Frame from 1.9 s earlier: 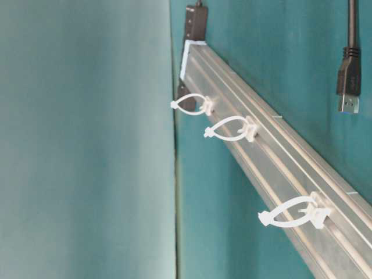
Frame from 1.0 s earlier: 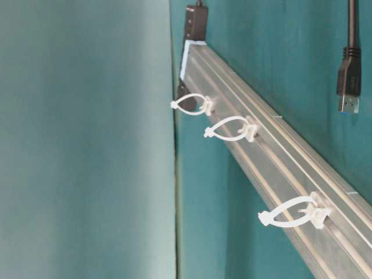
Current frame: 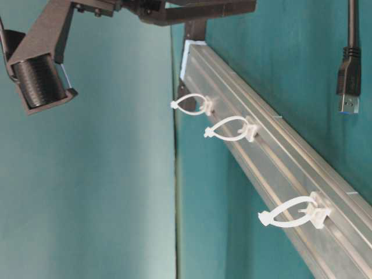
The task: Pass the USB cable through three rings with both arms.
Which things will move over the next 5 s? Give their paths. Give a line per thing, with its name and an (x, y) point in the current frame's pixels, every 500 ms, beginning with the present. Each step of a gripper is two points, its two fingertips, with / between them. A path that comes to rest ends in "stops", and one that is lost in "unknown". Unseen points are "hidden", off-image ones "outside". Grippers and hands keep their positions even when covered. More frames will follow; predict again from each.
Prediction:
black USB cable: (350, 65) (350, 65) (350, 65) (351, 65) (357, 64) (268, 51) (144, 52) (118, 55) (123, 52) (155, 59) (173, 68)
left gripper: (255, 6)/(285, 0) (289, 19)/(339, 0) (315, 23)/(360, 4) (338, 24)/(371, 8) (361, 19)/(371, 14) (265, 10)/(274, 5) (140, 26)/(144, 18) (116, 41)/(120, 35) (122, 46)/(125, 40) (151, 52)/(154, 46) (167, 62)/(170, 56)

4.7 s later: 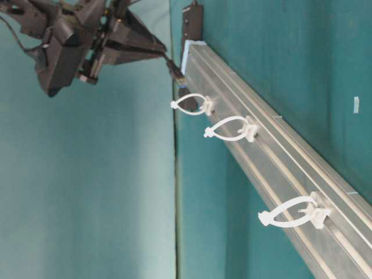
black USB cable: (169, 62) (175, 72) (181, 83) (184, 88) (186, 92) (187, 96) (188, 99) (189, 101) stops
left gripper: (163, 55)/(166, 49) (171, 66)/(173, 61) (178, 78)/(181, 72) (181, 82)/(184, 77) (182, 84)/(185, 79) (183, 88)/(186, 83) (184, 93)/(187, 87) (185, 95)/(188, 90) (185, 96)/(189, 91) (186, 96)/(189, 91) (182, 99)/(189, 90)
right gripper: outside outside outside outside (56, 206)/(70, 214) (102, 173)/(113, 182) (160, 131)/(166, 142) (195, 107)/(199, 117) (199, 107)/(201, 114) stops

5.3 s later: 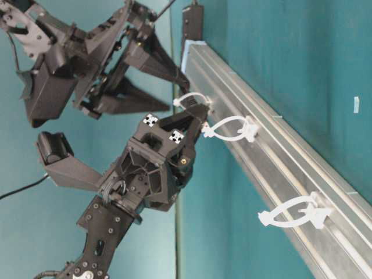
black USB cable: (191, 101) (194, 109) (192, 110) (189, 116) (189, 116) (189, 116) (192, 120) (193, 126) (195, 123) (199, 117) (198, 109)
left gripper: (170, 108)/(189, 87) (168, 105)/(193, 80) (146, 100)/(175, 73) (144, 110)/(175, 84) (164, 121)/(197, 94) (183, 128)/(209, 108) (191, 124)/(201, 115) (192, 124)/(196, 118) (193, 120)/(197, 114) (197, 115)/(201, 109) (196, 108)/(201, 102)
right gripper: (204, 106)/(205, 112) (211, 120)/(212, 125) (208, 122)/(209, 127) (205, 129)/(207, 134) (205, 128)/(206, 133) (205, 128)/(206, 133) (206, 130)/(208, 135) (202, 134)/(206, 142) (187, 155)/(193, 173) (154, 201)/(166, 219) (145, 225)/(159, 239)

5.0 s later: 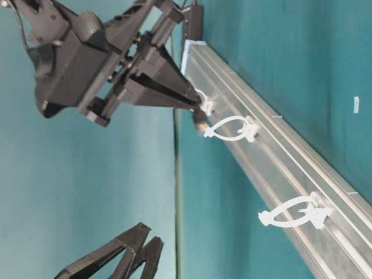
black USB cable: (198, 109) (199, 106) (211, 108) (218, 116) (223, 123) (225, 130) (227, 132) (227, 132) (228, 132) (229, 132) (224, 125)
left gripper: (196, 108)/(201, 102) (196, 106)/(204, 97) (207, 106)/(214, 99) (214, 114)/(220, 106) (218, 120)/(224, 112) (220, 126)/(227, 117) (221, 127)/(228, 119) (221, 127)/(228, 119) (222, 128)/(230, 119) (223, 128)/(231, 120) (210, 131)/(240, 107)
right gripper: (145, 225)/(159, 239) (145, 225)/(159, 239) (144, 225)/(159, 239) (145, 225)/(160, 238) (162, 209)/(177, 224) (192, 183)/(206, 201) (218, 158)/(227, 180) (233, 128)/(241, 149) (239, 131)/(244, 145) (244, 135)/(246, 143) (244, 137)/(246, 146)

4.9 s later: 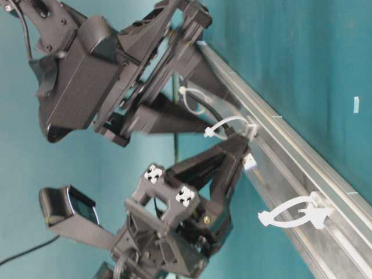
black USB cable: (224, 123) (222, 136) (230, 145) (231, 146) (234, 151) (239, 159) (241, 161) (244, 161) (250, 163) (253, 167) (254, 171)
left gripper: (213, 130)/(242, 107) (187, 142)/(223, 111) (189, 150)/(230, 114) (201, 163)/(243, 128) (223, 159)/(243, 145) (235, 159)/(244, 151) (238, 158)/(245, 151) (241, 158)/(248, 151) (246, 161)/(253, 153) (249, 166)/(256, 157) (250, 170)/(258, 161)
right gripper: (244, 135)/(246, 144) (243, 153)/(245, 160) (255, 164)/(257, 172) (256, 166)/(257, 174) (255, 166)/(257, 174) (257, 170)/(260, 178) (236, 163)/(248, 184) (200, 201)/(221, 222) outside outside outside

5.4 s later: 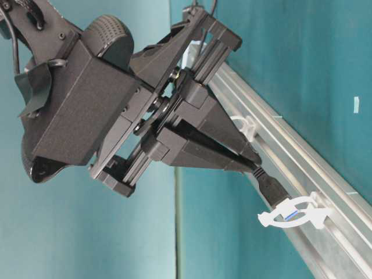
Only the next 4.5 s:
black USB cable: (259, 172) (265, 184) (271, 196) (277, 207) (283, 212) stops
left gripper: (254, 171)/(262, 162) (260, 182)/(268, 173) (266, 194)/(274, 185) (272, 205)/(280, 196) (278, 208)/(285, 198) stops
right gripper: outside outside outside outside (263, 261)/(281, 269) (309, 236)/(320, 254) (324, 231)/(327, 250) (316, 226)/(320, 240) (319, 225)/(321, 239) (320, 225)/(322, 239)

